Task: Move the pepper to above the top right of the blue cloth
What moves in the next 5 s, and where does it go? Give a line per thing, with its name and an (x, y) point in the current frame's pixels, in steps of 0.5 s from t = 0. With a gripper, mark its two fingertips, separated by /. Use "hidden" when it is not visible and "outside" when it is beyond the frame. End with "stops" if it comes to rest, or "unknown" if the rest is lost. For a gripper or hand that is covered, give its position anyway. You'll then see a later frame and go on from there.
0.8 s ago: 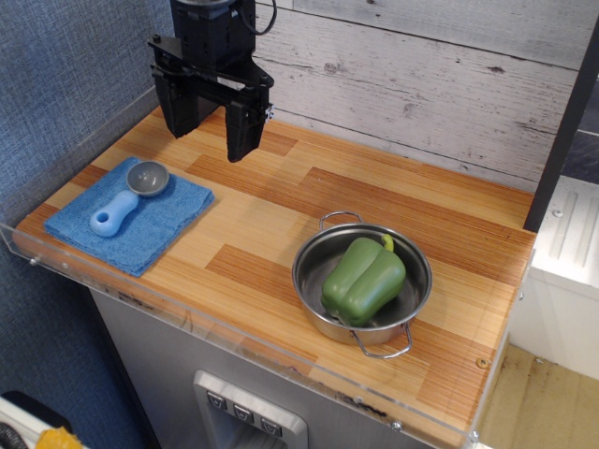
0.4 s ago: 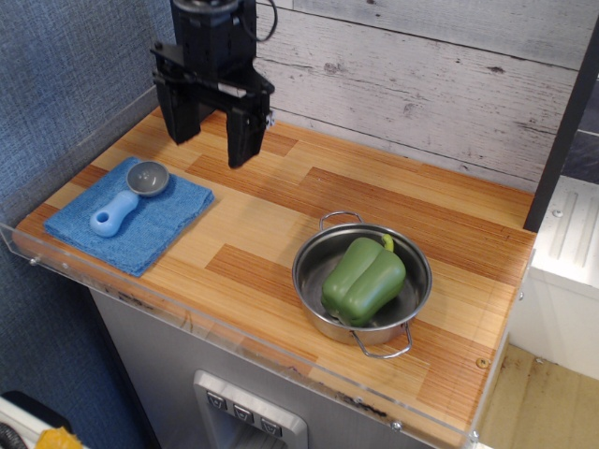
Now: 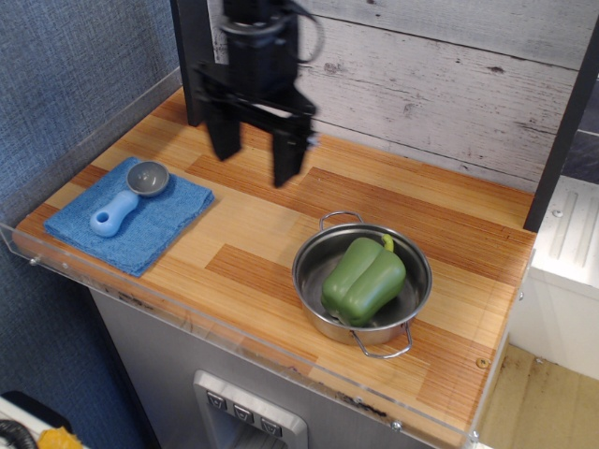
green bell pepper: (364, 280) (364, 280) (364, 280) (364, 281) (365, 283) (364, 278) (360, 265) (331, 219) (284, 157) (267, 140) (259, 137)
black robot gripper: (227, 156)/(283, 183) (273, 193)/(331, 225) (319, 229)/(379, 268) (338, 257)/(397, 296) (337, 279)/(396, 316) (337, 275)/(393, 313) (333, 263)/(388, 302) (303, 219)/(359, 254) (256, 161)/(310, 188) (239, 146)/(292, 167) (232, 144)/(282, 160)

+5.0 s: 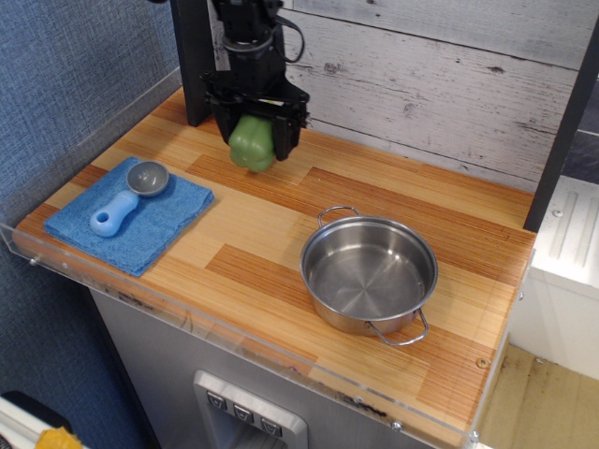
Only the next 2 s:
black robot gripper: (232, 144)/(282, 160) (230, 142)/(276, 161) (223, 143)/(270, 163) (235, 117)/(285, 137) (248, 92)/(301, 112)

